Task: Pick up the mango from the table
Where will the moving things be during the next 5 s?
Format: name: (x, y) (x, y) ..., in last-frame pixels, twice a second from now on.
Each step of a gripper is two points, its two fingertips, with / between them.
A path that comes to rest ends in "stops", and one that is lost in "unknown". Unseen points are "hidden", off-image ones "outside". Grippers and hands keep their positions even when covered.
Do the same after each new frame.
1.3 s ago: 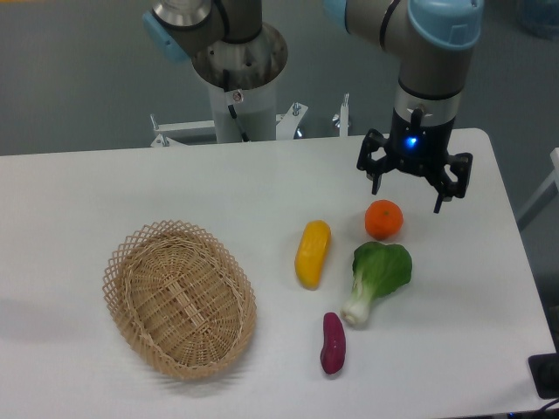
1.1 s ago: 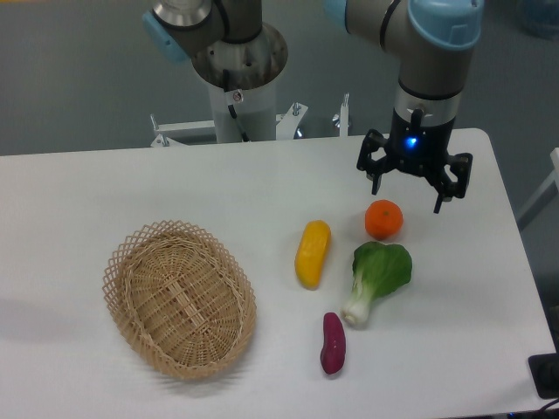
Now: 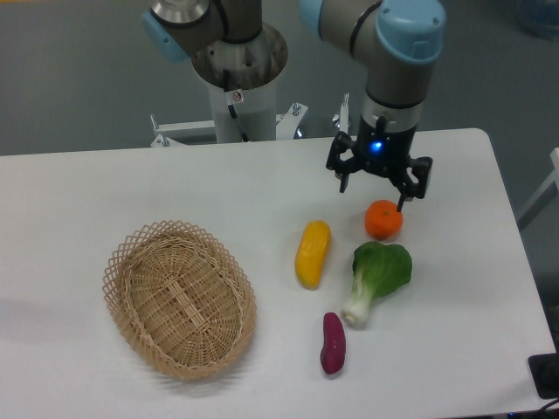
yellow mango: (313, 253) (313, 253) (313, 253) (313, 253) (313, 253) (313, 253) (312, 253) (310, 252) (316, 253) (328, 255) (342, 257)
gripper: (397, 206)/(345, 188) (354, 215)/(307, 197) (337, 235)/(294, 219) (332, 244)/(290, 228) (332, 252)/(290, 236) (329, 251)/(289, 235) (327, 252)/(294, 239) (326, 252)/(301, 242) (326, 251)/(305, 243) (344, 254)/(321, 247) (359, 254)/(332, 248)

